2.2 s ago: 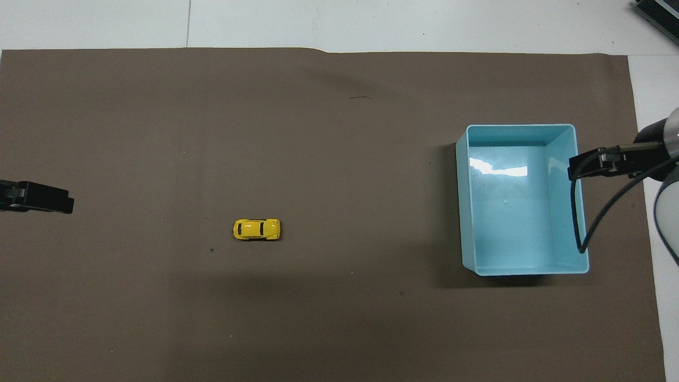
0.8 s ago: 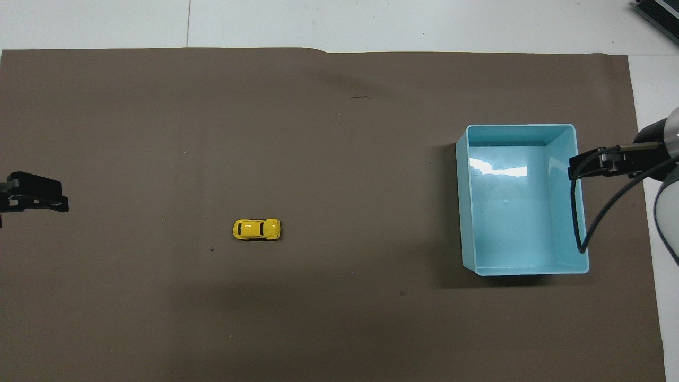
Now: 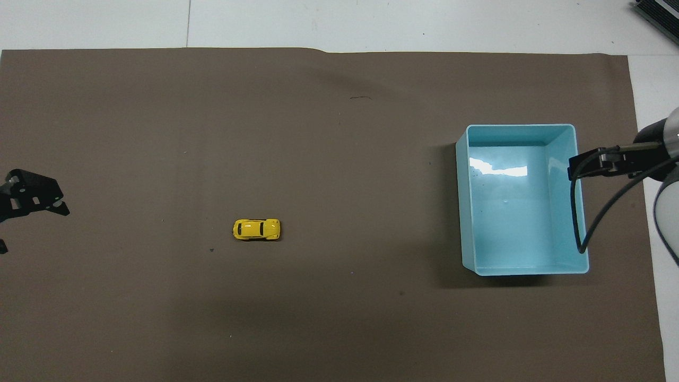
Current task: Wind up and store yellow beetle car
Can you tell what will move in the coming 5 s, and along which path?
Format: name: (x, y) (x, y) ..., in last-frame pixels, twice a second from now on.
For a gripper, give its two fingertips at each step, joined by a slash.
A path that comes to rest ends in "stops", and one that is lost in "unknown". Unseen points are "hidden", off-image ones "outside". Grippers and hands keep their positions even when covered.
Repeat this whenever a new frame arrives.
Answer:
yellow beetle toy car: (257, 229) (257, 229) (257, 229) (257, 229) (257, 229) (257, 229) (257, 229) (257, 229) (257, 228) (253, 228) (239, 231)
robot's left gripper: (60, 210)/(2, 246) (73, 211)/(28, 259) (95, 180)/(91, 233) (132, 179)/(148, 225) (191, 187)/(209, 228) (247, 202)/(259, 240) (252, 211)/(263, 247) (252, 211)/(262, 244) (257, 218)/(262, 233) (256, 218)/(260, 233) (238, 221)/(241, 236)

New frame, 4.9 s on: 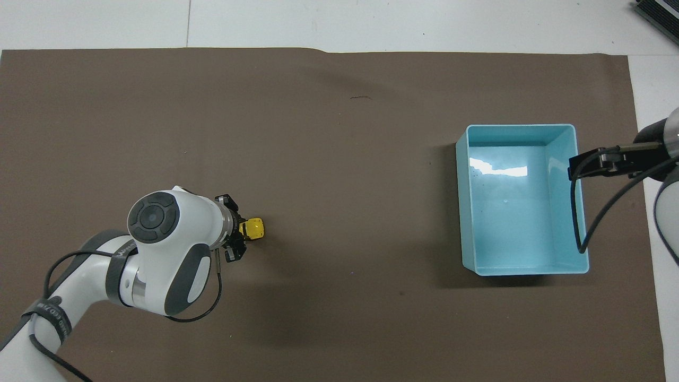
yellow beetle toy car: (241, 230) (224, 233) (219, 233) (252, 230) (352, 215) (416, 204) (432, 202) stops
robot's left gripper: (242, 220)/(245, 235) (223, 223)/(226, 238) (218, 223)/(221, 241) (212, 207)/(217, 245) (211, 203)/(216, 242) (206, 174)/(208, 216) (187, 139)/(180, 186) (171, 125)/(151, 173) (171, 140)/(135, 178) (144, 158)/(95, 175) (108, 174)/(57, 174)
robot's right gripper: (630, 171)/(573, 173) (630, 171)/(573, 173) (630, 171)/(573, 173) (630, 171)/(573, 173) (630, 171)/(573, 173) (622, 172)/(567, 174) (587, 180)/(535, 170) (533, 190)/(492, 160) (498, 192)/(470, 154) (458, 204)/(443, 165) (436, 213)/(431, 175)

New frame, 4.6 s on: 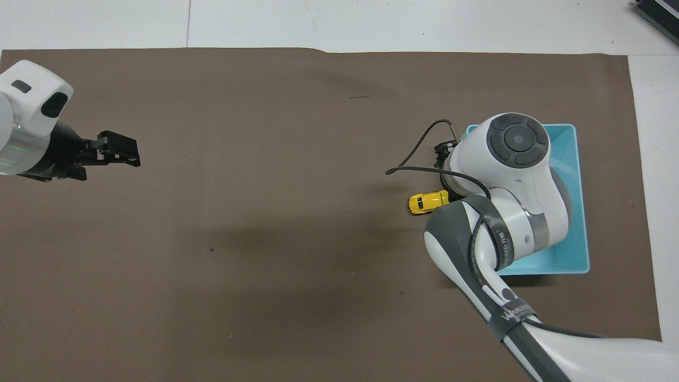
yellow beetle toy car: (432, 202) (432, 202) (431, 204) hidden (426, 199) (440, 198) (471, 195) (506, 192) (517, 202) (512, 215) (506, 217)
robot's left gripper: (133, 160)/(83, 173) (97, 177)/(46, 175) (72, 194)/(13, 186) (69, 198)/(6, 188) (71, 196)/(8, 189) (74, 195)/(12, 188) (74, 195)/(12, 188) (76, 194)/(14, 187) (80, 187)/(17, 179) (73, 186)/(10, 179) (72, 186)/(9, 179)
robot's right gripper: (451, 205)/(440, 166) (437, 215)/(432, 178) (432, 218)/(427, 194) (423, 211)/(419, 192) (423, 202)/(416, 183) (447, 202)/(432, 186) (478, 195)/(459, 184) (516, 196)/(494, 191) (533, 201)/(512, 200) (521, 217)/(502, 218) (527, 218)/(497, 219)

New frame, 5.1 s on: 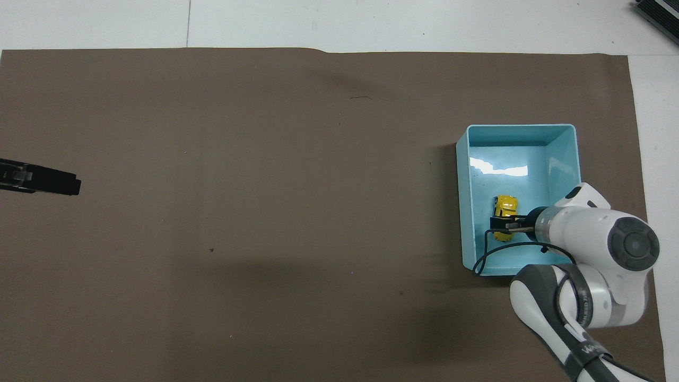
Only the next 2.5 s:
robot's right gripper: (534, 217)/(497, 218) (570, 198)/(527, 198) (619, 193)/(568, 190) (673, 199)/(612, 194) outside/(622, 192) outside/(621, 192)

